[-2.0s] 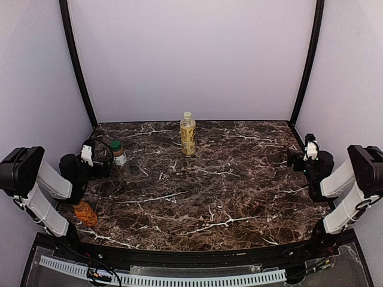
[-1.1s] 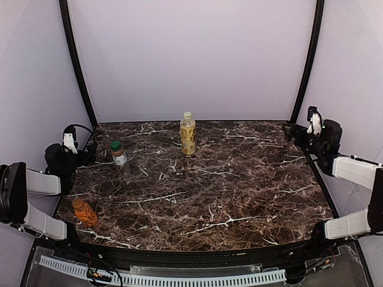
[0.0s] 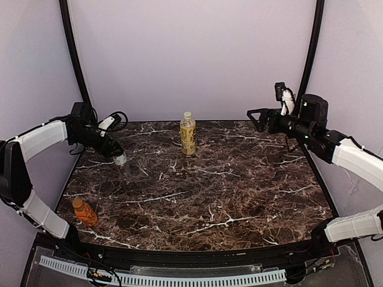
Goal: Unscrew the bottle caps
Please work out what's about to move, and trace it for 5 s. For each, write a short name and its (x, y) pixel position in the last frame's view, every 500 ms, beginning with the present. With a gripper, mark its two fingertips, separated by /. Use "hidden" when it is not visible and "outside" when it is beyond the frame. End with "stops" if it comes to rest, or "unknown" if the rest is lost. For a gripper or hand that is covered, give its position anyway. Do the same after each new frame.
clear coffee bottle with brown and white label: (121, 161) (121, 160) (128, 142) (132, 161) (132, 161) (140, 147) (153, 120) (154, 118) (154, 115) (150, 114) (141, 114)
green bottle cap: (116, 145) (116, 145) (121, 123) (126, 139) (125, 139) (139, 122) (162, 93) (167, 91) (167, 88) (164, 91) (162, 106)
robot's left gripper: (114, 144)/(122, 151) (116, 144)/(121, 148) (122, 124)/(125, 131) (130, 139)/(128, 151) (130, 138)/(128, 150) (124, 110)/(127, 138) (117, 107)/(128, 136) (139, 113)/(151, 133) (145, 116)/(154, 130) (146, 116)/(152, 127) (132, 111)/(137, 127)
robot's right gripper: (248, 113)/(265, 112) (242, 118)/(260, 115) (186, 135)/(201, 116) (134, 169)/(142, 143) (128, 165)/(131, 152) (134, 156)/(139, 147) (149, 116)/(157, 116) (151, 112)/(158, 113) (150, 110)/(156, 110) (148, 113)/(161, 111) (177, 91)/(192, 94)

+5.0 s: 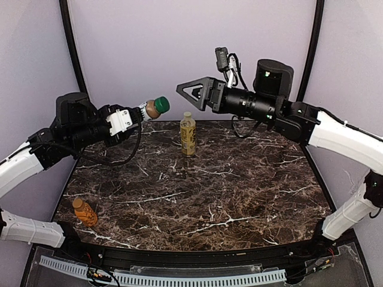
clear coffee bottle with brown and white label: (141, 114) (143, 120) (144, 121) (144, 121) (141, 129) (137, 141) (145, 129) (145, 120) (144, 118) (143, 123) (137, 146)
green bottle cap: (162, 105) (167, 120) (168, 123) (168, 123) (166, 130) (162, 139) (168, 127) (168, 120) (168, 119) (167, 124) (163, 145)
robot's left gripper: (132, 111)/(137, 126) (134, 110)/(136, 125) (134, 111)/(135, 125) (134, 112)/(135, 126) (132, 118)/(134, 133) (132, 139)/(132, 155) (136, 129)/(138, 145) (134, 110)/(137, 124) (133, 108)/(136, 121) (134, 111)/(137, 125) (133, 138)/(133, 154)
robot's right gripper: (178, 89)/(193, 92) (164, 116)/(178, 119) (164, 118)/(175, 122) (166, 123)/(174, 125) (163, 129)/(169, 129) (167, 152)/(167, 152) (168, 142)/(180, 128) (165, 119)/(178, 123) (165, 116)/(172, 120) (165, 121)/(170, 123) (160, 149)/(164, 138)

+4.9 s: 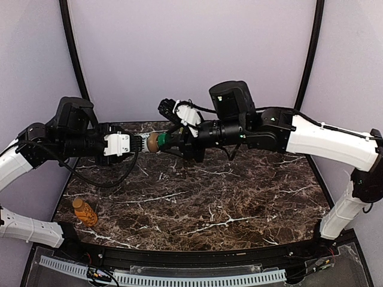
clear coffee bottle with brown and white label: (137, 143) (139, 153) (143, 143) (146, 135) (148, 136) (148, 135) (143, 136) (141, 139) (140, 148) (144, 157) (145, 161)
green bottle cap: (163, 141) (163, 153) (167, 141) (171, 132) (172, 134) (170, 134) (167, 135) (165, 136) (166, 145) (171, 153) (171, 157)
robot's left gripper: (133, 138)/(133, 154) (134, 156)/(132, 172) (138, 146)/(138, 162) (136, 128)/(138, 143) (137, 126)/(140, 141) (137, 128)/(139, 142) (134, 129)/(137, 143) (134, 129)/(137, 143) (136, 144)/(137, 159) (142, 154)/(142, 169) (141, 157)/(140, 173)
robot's right gripper: (160, 149)/(164, 138) (164, 167)/(162, 150) (159, 156)/(170, 117) (178, 117)/(198, 118) (173, 122)/(192, 127) (169, 131)/(181, 134) (166, 132)/(173, 134) (164, 132)/(171, 134) (163, 150)/(167, 140) (171, 162)/(171, 148) (170, 166)/(168, 151)

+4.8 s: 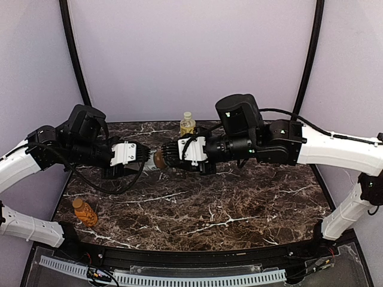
clear coffee bottle with brown and white label: (145, 160) (144, 163) (143, 164) (145, 160) (148, 151) (148, 149) (147, 148) (148, 149) (157, 149) (159, 160) (158, 169)
green bottle cap: (171, 157) hidden hidden hidden (174, 146) (173, 144) (172, 143) (173, 145) (182, 146) (183, 143) (192, 133)
robot's left gripper: (141, 157)/(140, 172) (140, 160)/(139, 175) (141, 161)/(140, 177) (143, 154)/(142, 170) (142, 145)/(144, 161) (141, 144)/(143, 160) (141, 144)/(143, 159) (141, 144)/(143, 159) (148, 143)/(150, 159) (147, 149)/(148, 165) (145, 167)/(144, 182)
robot's right gripper: (170, 165)/(169, 151) (170, 168)/(167, 154) (168, 172)/(163, 149) (165, 173)/(165, 132) (177, 114)/(196, 109) (168, 133)/(185, 133) (167, 141)/(179, 140) (169, 143)/(176, 143) (184, 143)/(189, 142) (181, 154)/(184, 146) (179, 151)/(178, 136)

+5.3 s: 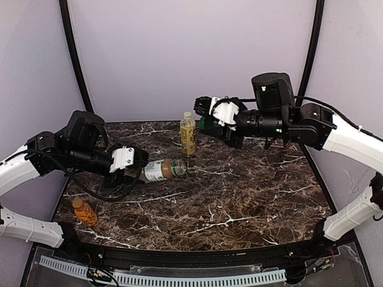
clear coffee bottle with brown and white label: (157, 170) (154, 165) (153, 165) (152, 160) (153, 143) (153, 133) (155, 133) (176, 133) (247, 149) (250, 151) (251, 151)
green bottle cap: (204, 124) hidden (260, 186) stops
robot's left gripper: (145, 166)/(144, 182) (141, 161)/(141, 177) (139, 161)/(139, 176) (139, 159)/(139, 175) (142, 140)/(143, 155) (145, 140)/(145, 154) (145, 139)/(145, 154) (130, 120)/(139, 150) (108, 119)/(123, 145) stops
robot's right gripper: (202, 130)/(205, 117) (260, 164)/(268, 162) (256, 186)/(264, 185) (240, 174)/(261, 170) (180, 139)/(184, 112) (161, 135)/(163, 111) (155, 130)/(156, 116) (183, 111)/(192, 103) (248, 137)/(258, 135) (246, 141)/(256, 139) (246, 140)/(255, 138)

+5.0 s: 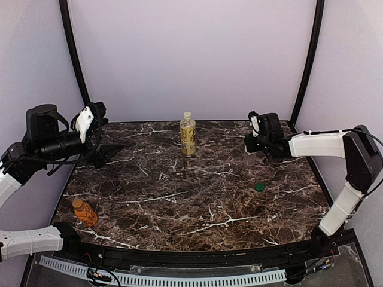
orange bottle: (86, 213) (86, 213) (86, 213) (86, 213) (86, 213) (86, 211) (91, 200) (110, 176) (136, 154) (139, 151) (141, 149)
robot's left gripper: (108, 121)/(122, 146) (108, 121)/(122, 146) (108, 165)/(109, 194) (87, 190)/(80, 214) (84, 195)/(79, 211) (84, 200)/(80, 212) (84, 201)/(81, 209) (106, 158)/(105, 168) (127, 137)/(126, 148) (130, 137)/(129, 149) (123, 123)/(123, 153)
robot's right gripper: (246, 140)/(255, 138) (240, 144)/(261, 139) (243, 131)/(264, 126) (240, 122)/(262, 115) (241, 124)/(263, 116) (241, 125)/(263, 117) (240, 125)/(263, 117) (193, 144)/(206, 121) (148, 174)/(152, 148) (141, 168)/(145, 151) (144, 164)/(148, 150)

